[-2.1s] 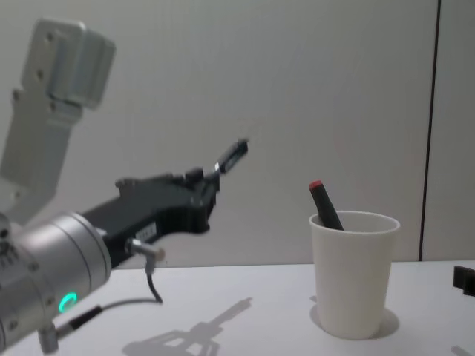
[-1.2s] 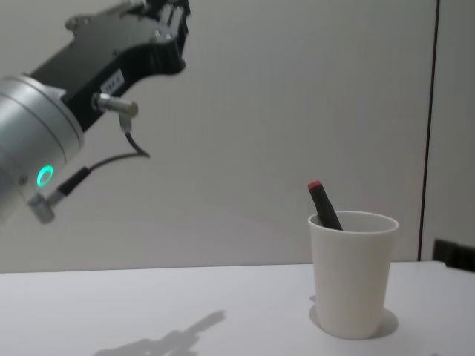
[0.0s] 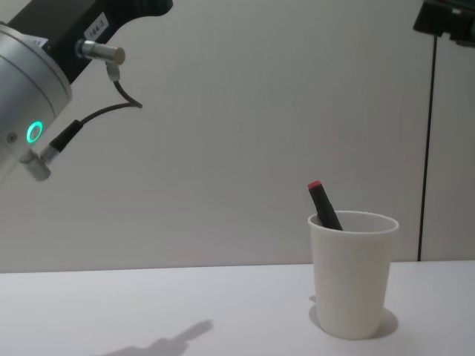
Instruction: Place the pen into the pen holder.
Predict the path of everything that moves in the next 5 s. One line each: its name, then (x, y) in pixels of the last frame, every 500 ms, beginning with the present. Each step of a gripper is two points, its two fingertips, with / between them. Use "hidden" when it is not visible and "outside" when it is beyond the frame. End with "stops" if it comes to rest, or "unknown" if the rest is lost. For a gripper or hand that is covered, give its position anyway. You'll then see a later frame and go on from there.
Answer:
right gripper: (419, 18)/(438, 24) (404, 19)/(426, 23) (343, 7)/(364, 10) outside outside outside outside outside outside outside outside

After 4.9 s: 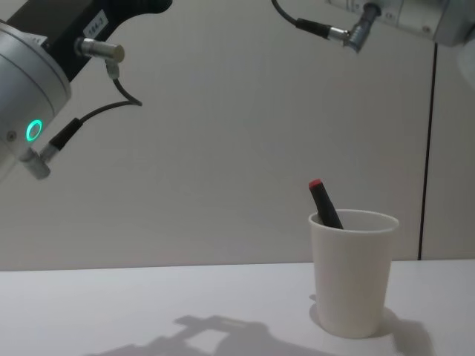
black ballpoint pen: hidden hidden hidden hidden hidden hidden (339, 0) (433, 61) (406, 91) (379, 122) (361, 175)
right gripper: outside outside outside outside outside outside outside (435, 33)/(424, 29) (406, 65)/(395, 62) (378, 98)/(367, 94) (350, 112)/(340, 108)

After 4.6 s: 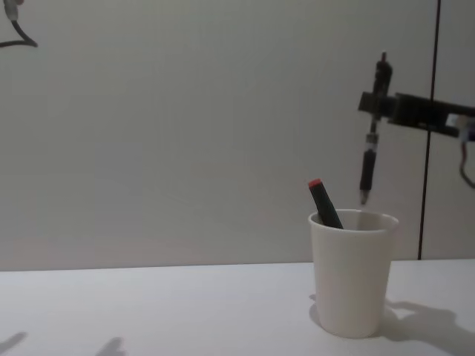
black ballpoint pen: (374, 128) (358, 186) (341, 244) (335, 256) stops
left gripper: outside outside outside outside outside outside outside (126, 78)/(203, 106) (160, 140)/(230, 167) (165, 150)/(235, 178) (168, 156)/(237, 184)
right gripper: (372, 105)/(361, 101) (344, 113)/(335, 110) (317, 122)/(309, 119) (327, 115)/(319, 112) (404, 107)/(395, 103) (419, 136)/(409, 131) (417, 175)/(408, 168) (415, 200)/(407, 191) stops

